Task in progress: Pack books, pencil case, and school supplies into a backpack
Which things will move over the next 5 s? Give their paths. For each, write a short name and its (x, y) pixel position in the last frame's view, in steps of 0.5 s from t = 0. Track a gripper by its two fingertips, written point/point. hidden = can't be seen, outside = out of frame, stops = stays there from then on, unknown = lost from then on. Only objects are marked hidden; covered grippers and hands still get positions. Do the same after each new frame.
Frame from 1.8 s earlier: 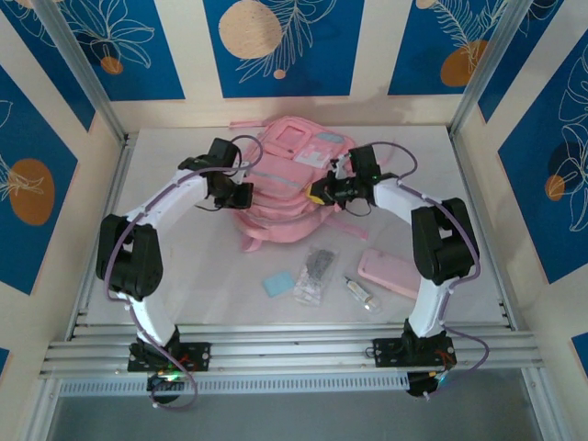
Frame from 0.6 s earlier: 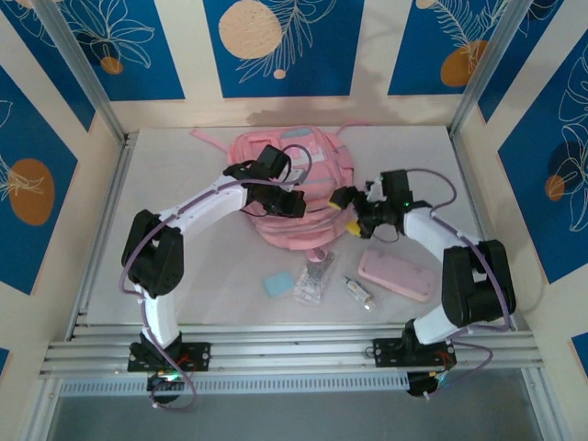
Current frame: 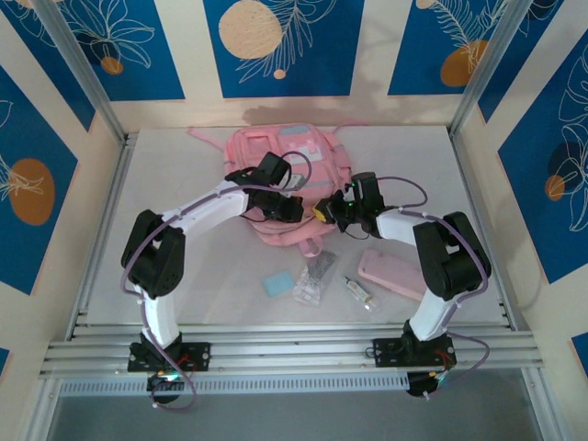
pink pencil case: (397, 275) (397, 275) (397, 275) (397, 275) (397, 275) (397, 275) (397, 275) (397, 275) (396, 275) (398, 271) (393, 246)
robot's left gripper: (302, 217)/(303, 217) (251, 211)/(251, 211) (216, 172)/(217, 172) (245, 205)/(258, 207) (253, 221)/(266, 226) (256, 217)/(256, 217) (236, 192)/(243, 194) (236, 188)/(265, 191) (254, 201)/(283, 204) stops
robot's right gripper: (320, 205)/(320, 205) (328, 202)/(329, 203) (332, 202)/(333, 203) (332, 197)/(333, 198) (334, 196)/(335, 197) (336, 197)/(337, 198) (336, 197)/(337, 197) (348, 181)/(371, 196) (373, 237)/(397, 261) (385, 262)/(403, 291) (400, 216)/(417, 242)

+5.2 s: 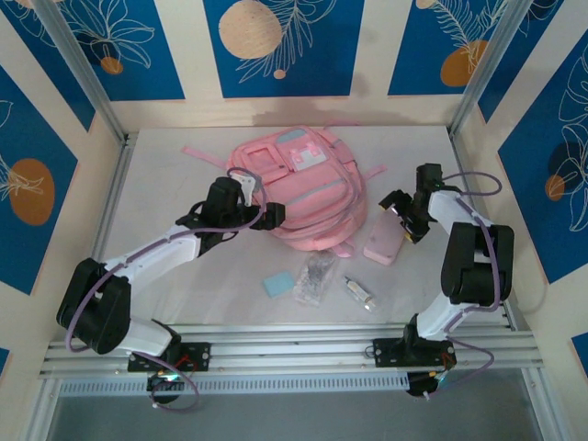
pink backpack: (299, 186) (299, 186) (299, 186) (298, 186) (297, 184) (295, 182) (293, 180) (293, 180) (291, 178) stops
pink pencil case: (389, 233) (386, 232) (389, 228) (393, 224) (394, 218) (362, 209) (320, 192) (299, 180) hidden hidden hidden
robot's left gripper: (255, 203)/(283, 206) (257, 202)/(285, 207) (273, 195)/(300, 206) (296, 192)/(316, 214) (310, 203)/(310, 203) (296, 164)/(297, 164) (298, 158)/(298, 158) (298, 157)/(298, 157) (295, 153)/(295, 153) (295, 156)/(295, 156) (294, 158)/(294, 158)
robot's right gripper: (393, 208)/(413, 232) (378, 222)/(404, 241) (379, 226)/(403, 240) (387, 214)/(411, 230) (389, 213)/(413, 230) (364, 208)/(387, 223) (312, 170)/(333, 189) (311, 182)/(324, 194) (283, 165)/(288, 170) (309, 194)/(330, 206) (313, 257)/(344, 265)

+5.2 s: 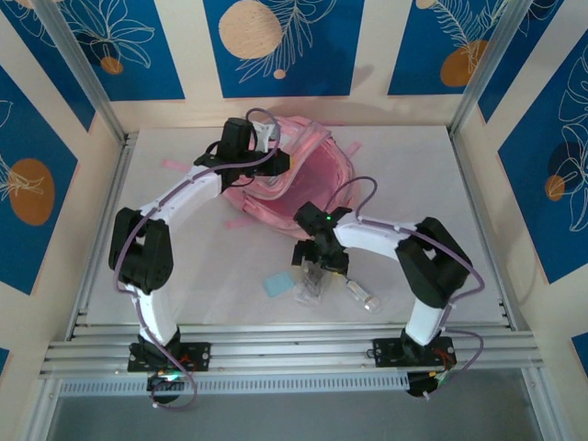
pink backpack: (289, 177) (288, 178) (288, 178) (288, 179) (288, 179) (287, 180) (286, 180) (286, 180) (284, 180) (281, 179) (277, 178)
clear plastic bag of supplies: (315, 276) (316, 275) (322, 262) (324, 202) (300, 192) (287, 189) (279, 186) hidden hidden hidden hidden
robot's left gripper: (293, 160)/(293, 160) (292, 161)/(292, 161) (290, 161)/(291, 161) (290, 161)/(290, 161) (290, 160)/(291, 160) (291, 158)/(291, 158) (274, 162)/(293, 161) (225, 187)/(247, 178) (238, 179)/(246, 175) (247, 192)/(249, 189) (262, 195)/(262, 195)
robot's right gripper: (305, 258)/(336, 265) (315, 259)/(335, 264) (321, 245)/(335, 249) (331, 185)/(341, 190) (301, 168)/(309, 174) (295, 163)/(313, 179) (319, 192)/(344, 207) (307, 211)/(331, 221) (293, 212)/(315, 221) (313, 196)/(327, 202) (289, 201)/(305, 203)

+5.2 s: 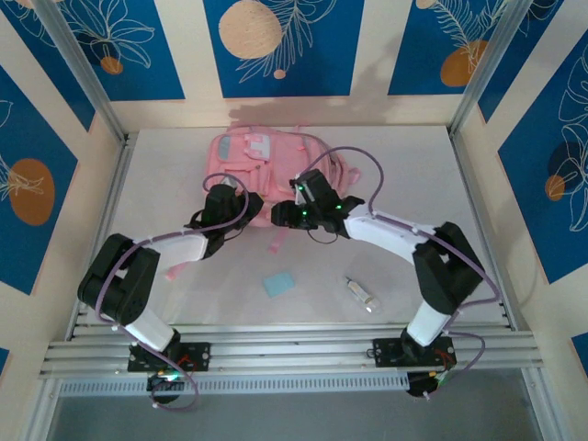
pink backpack: (276, 177) (276, 177) (276, 177) (276, 178) (278, 182) (280, 184) (280, 185) (295, 181) stops
robot's left gripper: (262, 195)/(262, 195) (261, 196)/(261, 196) (260, 197)/(261, 197) (260, 197)/(260, 197) (261, 200)/(261, 200) (268, 206)/(268, 206) (265, 208)/(265, 208) (241, 188)/(241, 188) (223, 180)/(239, 168) (255, 204)/(265, 189) (272, 203)/(272, 201)
robot's right gripper: (278, 208)/(292, 210) (267, 208)/(277, 211) (270, 204)/(280, 210) (266, 205)/(271, 208) (277, 213)/(278, 213) (295, 214)/(296, 214) (315, 220)/(315, 220) (326, 209)/(327, 209) (293, 204)/(293, 204) (274, 202)/(274, 202) (285, 217)/(285, 217)

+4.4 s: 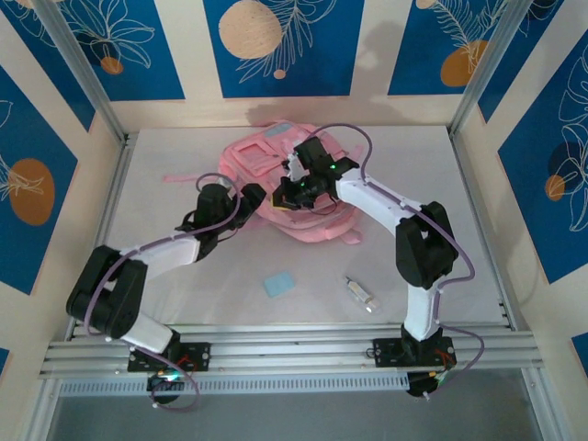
pink backpack: (292, 182) (294, 182) (296, 183) (297, 183) (297, 181) (296, 180) (294, 181) (294, 182) (293, 180) (290, 177) (281, 174)
robot's left gripper: (251, 202)/(262, 187) (270, 200)/(271, 199) (278, 205)/(279, 204) (278, 206)/(279, 205) (279, 200)/(280, 199) (238, 186)/(250, 175) (256, 209)/(265, 197) (269, 197)/(269, 197) (263, 192)/(263, 191) (223, 179)/(240, 164) (227, 213)/(239, 193)
robot's right gripper: (276, 200)/(276, 200) (281, 214)/(282, 214) (293, 218)/(294, 218) (303, 225)/(304, 225) (328, 222)/(328, 222) (300, 214)/(300, 214) (276, 207)/(276, 207) (295, 218)/(296, 218) (336, 203)/(337, 203) (299, 206)/(299, 206) (264, 194)/(265, 195)

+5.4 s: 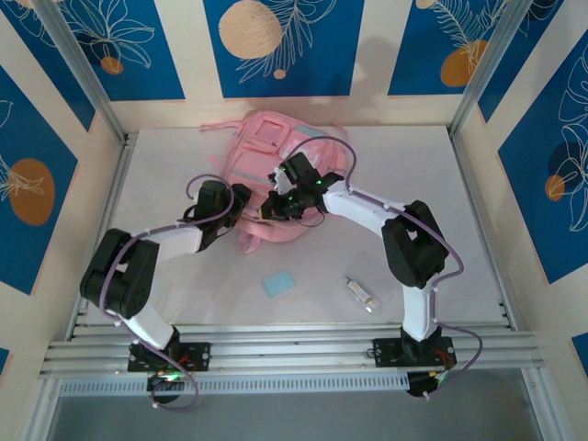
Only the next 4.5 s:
robot's left gripper: (237, 203)/(245, 187) (248, 194)/(249, 193) (242, 192)/(243, 191) (241, 193)/(242, 191) (240, 192)/(241, 191) (240, 192)/(241, 190) (243, 194)/(244, 192) stops
robot's right gripper: (263, 212)/(264, 212) (309, 214)/(310, 214) (363, 173)/(364, 173) (308, 208)/(319, 204) (283, 225)/(294, 221) (285, 222)/(286, 222) (313, 223)/(313, 222) (339, 201)/(340, 201) (344, 186)/(360, 187) (295, 184)/(314, 185)

